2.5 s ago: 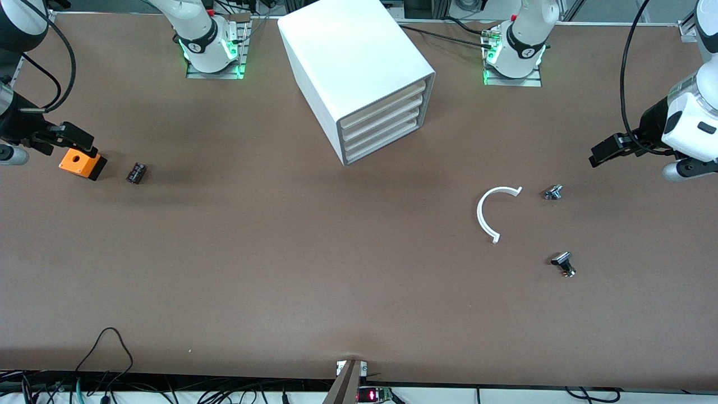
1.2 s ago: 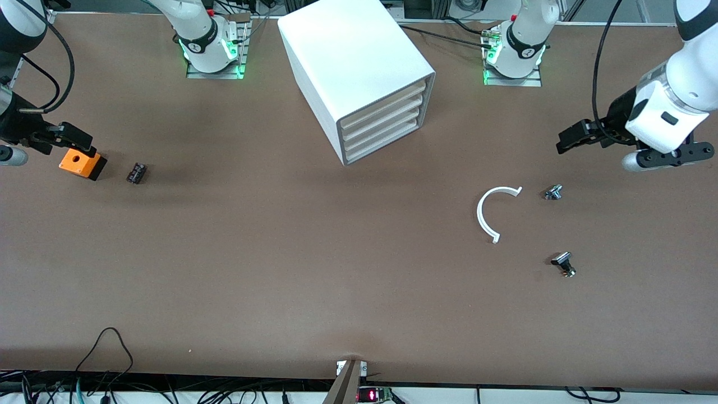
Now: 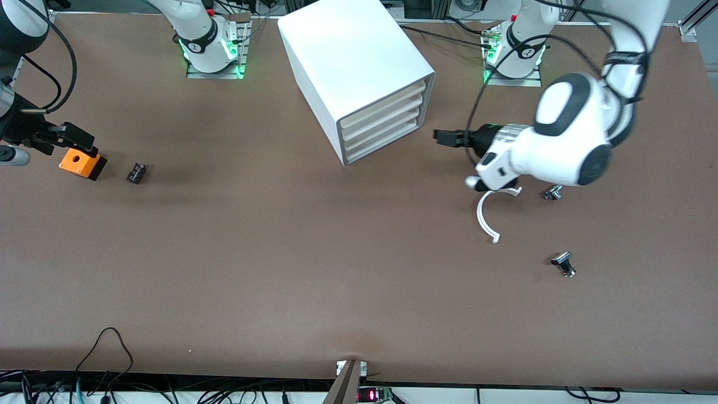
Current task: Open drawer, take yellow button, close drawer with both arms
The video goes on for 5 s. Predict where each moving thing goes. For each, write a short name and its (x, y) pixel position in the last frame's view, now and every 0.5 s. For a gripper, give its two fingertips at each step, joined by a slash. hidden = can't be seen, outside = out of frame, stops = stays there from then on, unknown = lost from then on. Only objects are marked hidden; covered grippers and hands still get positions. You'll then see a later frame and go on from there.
white top drawer: (384, 102) (384, 102) (384, 102) (384, 102) (384, 102) (384, 102) (395, 119) (404, 132) stops
yellow button with dark body: hidden hidden hidden hidden hidden hidden (392, 119) (404, 140) stops
robot's left gripper: (435, 133)/(463, 133) (386, 105)/(414, 110) (387, 102)/(414, 109) (389, 98)/(414, 108) (393, 97)/(413, 106) (396, 97)/(402, 101) (421, 131)/(428, 135) (434, 151)/(442, 156) (462, 179)/(487, 191) (554, 174)/(590, 185) (605, 159)/(649, 168)
robot's right gripper: (53, 151)/(94, 154) (54, 151)/(95, 154) (59, 153)/(99, 155) (72, 160)/(111, 161) (76, 162)/(115, 163) (82, 163)/(121, 164) (92, 168)/(132, 167) (115, 171)/(152, 168) (199, 191)/(237, 177) (312, 198)/(343, 172) (379, 172)/(400, 142)

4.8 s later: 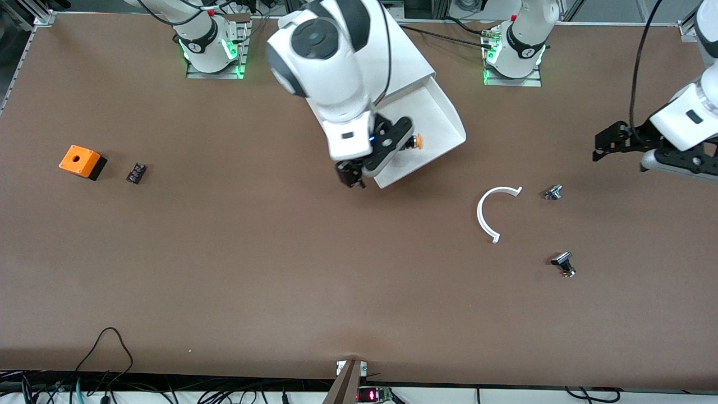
white top drawer: (405, 132) (405, 132) (405, 132) (405, 132) (405, 132) (405, 132) (405, 132) (405, 132) (405, 132) (401, 129) (393, 117)
yellow button with dark body: (405, 141) (405, 141) (405, 141) (405, 141) (406, 140) (407, 138) (398, 138) (328, 173) (216, 225) (198, 213) (193, 206)
robot's left gripper: (594, 159)/(637, 168) (604, 160)/(648, 169) (603, 160)/(647, 169) (603, 161)/(647, 169) (603, 162)/(646, 170) (602, 163)/(645, 171) (599, 163)/(642, 172) (515, 191)/(553, 192) (455, 204)/(487, 197) (414, 183)/(443, 173) (385, 157)/(414, 146)
robot's right gripper: (361, 186)/(387, 157) (384, 160)/(401, 130) (381, 155)/(389, 124) (394, 152)/(398, 122) (396, 155)/(398, 126) (400, 146)/(400, 133) (396, 144)/(397, 131) (304, 186)/(315, 174) (205, 219)/(221, 212) (190, 207)/(205, 205) (182, 199)/(196, 199)

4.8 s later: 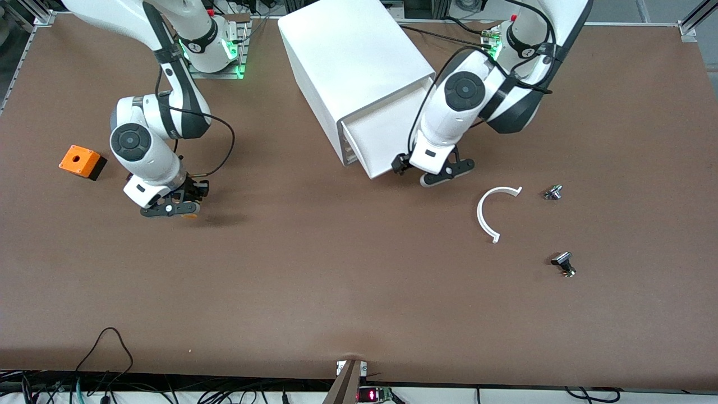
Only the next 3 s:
white top drawer: (399, 127) (387, 108) stops
robot's left gripper: (399, 170)/(428, 160) (372, 141)/(400, 130) (370, 133)/(398, 123) (372, 137)/(400, 127) (433, 184)/(467, 178) (525, 174)/(568, 173) (578, 167)/(625, 173)
robot's right gripper: (183, 199)/(197, 198) (192, 202)/(205, 201) (185, 207)/(209, 206) (161, 210)/(194, 213) (142, 217)/(177, 222) (114, 216)/(148, 223) (74, 181)/(115, 190)

